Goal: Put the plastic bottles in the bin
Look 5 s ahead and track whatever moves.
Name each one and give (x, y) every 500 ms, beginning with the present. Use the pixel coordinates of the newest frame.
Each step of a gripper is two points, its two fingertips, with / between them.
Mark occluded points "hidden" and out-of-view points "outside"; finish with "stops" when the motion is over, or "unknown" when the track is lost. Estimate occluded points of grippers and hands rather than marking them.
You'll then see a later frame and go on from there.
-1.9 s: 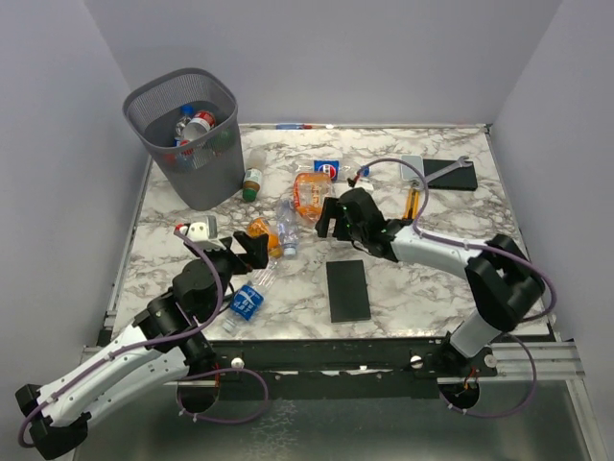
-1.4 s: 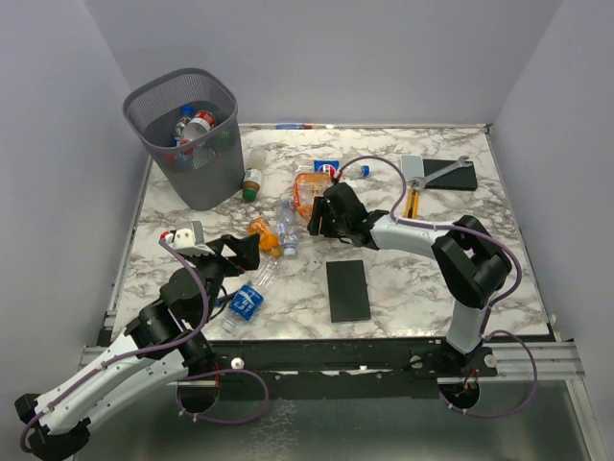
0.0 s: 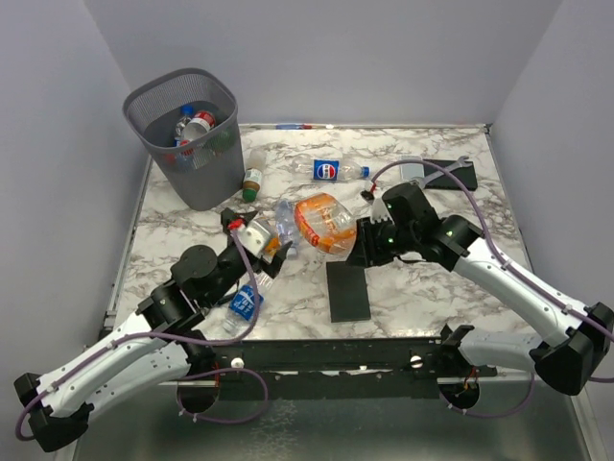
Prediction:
large orange-label bottle: (327, 225) (326, 227) (326, 228) (330, 223) (342, 220) (344, 219) (346, 225) (344, 230) (342, 234) (338, 228) (271, 142)
robot's left gripper: (259, 213)/(291, 240) (307, 220)/(308, 257) (331, 236)/(327, 254) (334, 231)/(334, 247) (345, 226)/(354, 239) (341, 216)/(342, 227) (346, 221)/(345, 231) (336, 193)/(338, 221) (334, 159)/(351, 182) (345, 178)/(349, 182) (262, 89)/(274, 91)
robot's right gripper: (348, 264)/(356, 261) (355, 269)/(362, 266) (354, 268)/(361, 264) (353, 253)/(376, 236) (376, 239)/(394, 212) (361, 254)/(369, 220) (351, 248)/(358, 222) (348, 252)/(350, 236) (347, 253)/(350, 238) (342, 259)/(351, 232) (382, 236)/(398, 204)

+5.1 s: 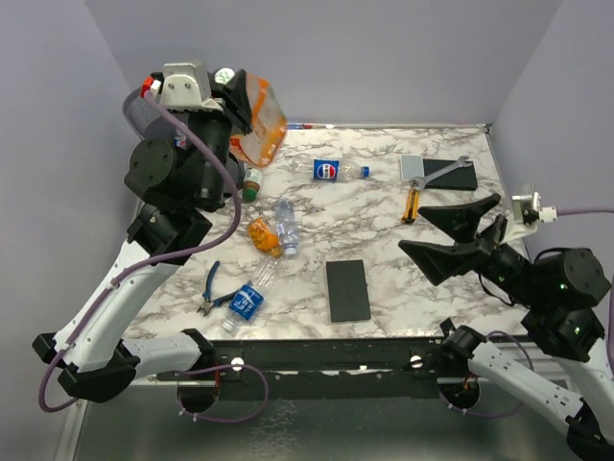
large orange-label bottle: (252, 118) hidden hidden hidden hidden (171, 137) stops
robot's left gripper: (226, 70)/(240, 69) (134, 43)/(146, 38) (118, 60)/(128, 54) (140, 91)/(149, 86) (125, 55)/(135, 49) (150, 107)/(158, 102) (130, 92)/(158, 73) (162, 67)/(192, 45) (246, 214)/(283, 213) (202, 247)/(229, 232) (197, 253)/(224, 238)
robot's right gripper: (400, 237)/(417, 207) (381, 256)/(400, 243) (385, 262)/(404, 252) (386, 260)/(406, 251) (385, 261)/(406, 253) (387, 261)/(408, 254) (382, 261)/(404, 254) (380, 257)/(403, 251) (342, 261)/(366, 259) (275, 269)/(299, 272) (263, 265)/(288, 276)

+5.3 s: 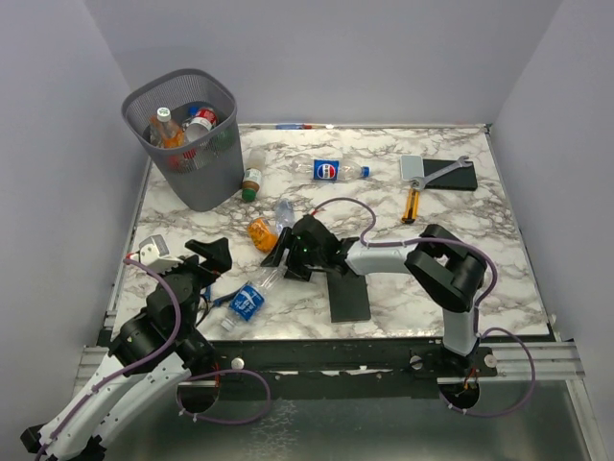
blue-label bottle with white cap: (253, 296) (272, 294) (311, 257) (342, 226) (347, 217) (333, 215) (322, 217) (336, 238) (354, 279) (347, 274) (364, 248)
robot's left gripper: (197, 254)/(224, 239) (195, 255)/(222, 239) (258, 235)/(275, 235) (298, 232)/(311, 241) (289, 226)/(299, 234) (307, 221)/(316, 229) (307, 217)/(311, 220) (319, 217)/(326, 228) (341, 268)/(338, 284) (338, 262)/(334, 281) (310, 199)/(324, 242)
robot's right gripper: (263, 265)/(282, 275) (292, 263)/(304, 270) (368, 216)/(379, 222) (377, 211)/(385, 217) (395, 203)/(399, 208) (363, 200)/(366, 205) (357, 203)/(360, 208) (387, 203)/(411, 195) (348, 279)/(358, 248) (349, 299)/(351, 279) (361, 276)/(365, 258)

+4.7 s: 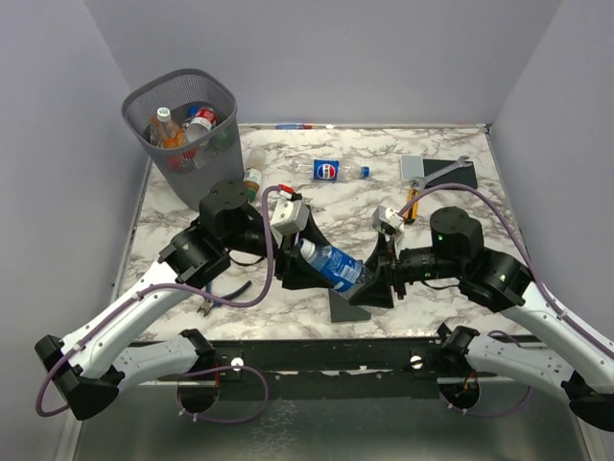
blue-label bottle with white cap: (344, 272) (368, 237) (357, 225) (355, 227) (347, 227) (322, 209) (276, 147) hidden hidden hidden hidden
robot's left gripper: (339, 255)/(335, 281) (297, 173)/(313, 208) (346, 177)/(352, 196) (352, 170)/(357, 181) (356, 179)/(360, 185) (323, 161)/(331, 166) (257, 97)/(270, 98) (192, 18)/(208, 16) (149, 30)/(162, 26) (184, 45)/(195, 44) (178, 74)/(187, 71)
robot's right gripper: (351, 298)/(352, 281) (357, 263)/(363, 247) (345, 249)/(349, 235) (343, 251)/(348, 237) (339, 255)/(346, 237) (364, 243)/(377, 218) (403, 228)/(427, 213) (380, 246)/(406, 239) (382, 253)/(407, 246) (382, 257)/(408, 252) (379, 262)/(404, 260)

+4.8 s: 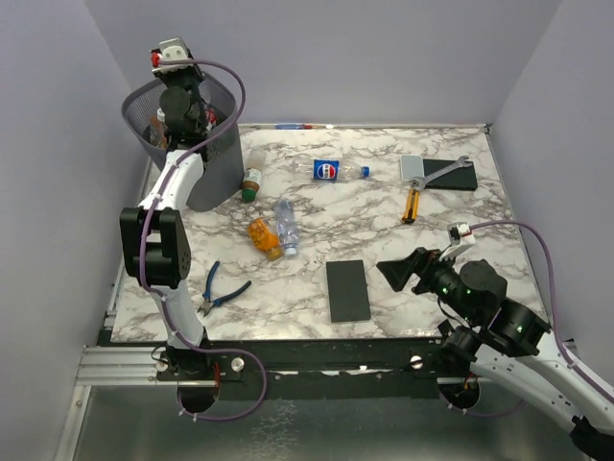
clear bottle with purple label: (287, 227) (287, 227) (287, 227) (288, 227) (289, 228) (289, 228) (290, 229) (316, 232) (354, 232) (359, 222) (357, 221)
green-capped bottle: (253, 176) (265, 176) (276, 176) (282, 175) stops
robot's left gripper: (168, 43)/(178, 41) (180, 85)/(189, 82) (152, 62)/(188, 46) (183, 51)/(227, 35) (212, 184)/(247, 175) (224, 239)/(249, 227) (219, 244)/(241, 233) (225, 243)/(245, 234) (302, 249)/(317, 252) (332, 248)/(346, 262) (346, 251)/(356, 261)
robot's right gripper: (379, 262)/(404, 259) (379, 263)/(403, 261) (387, 258)/(412, 256) (390, 253)/(418, 249) (329, 263)/(357, 257) (281, 238)/(308, 238) (277, 230)/(297, 231) (313, 249)/(330, 248) (348, 237)/(359, 239) (351, 223)/(357, 224) (348, 224)/(353, 225)

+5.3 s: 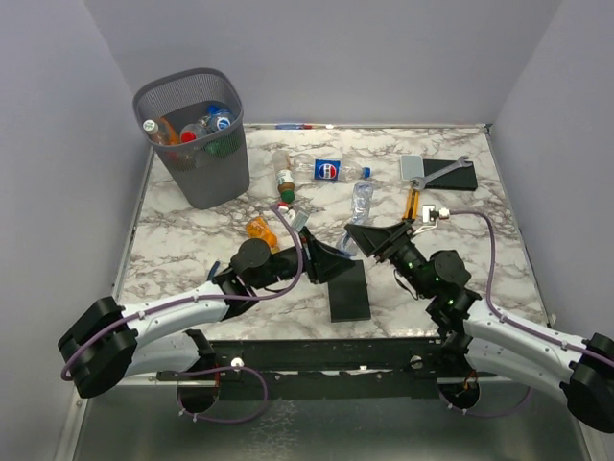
clear bottle with purple label: (357, 221) (360, 239) (364, 257) (357, 270) (347, 264) (343, 264) (356, 252) (372, 228) (369, 228) stops
robot's left gripper: (350, 255)/(355, 261) (334, 236)/(340, 244) (334, 258)/(335, 270) (323, 252)/(321, 260) (318, 243)/(314, 250) (313, 243)/(308, 250) (318, 229)/(304, 253) (290, 188)/(326, 222) (343, 174)/(355, 181) (356, 178)/(363, 184) (358, 181)/(367, 187)
robot's right gripper: (347, 225)/(353, 226) (376, 221)/(395, 217) (380, 222)/(411, 217) (360, 254)/(385, 237) (344, 265)/(367, 245) (347, 272)/(351, 267) (354, 263)/(356, 261) (380, 235)/(382, 234) (369, 233)/(370, 231) stops

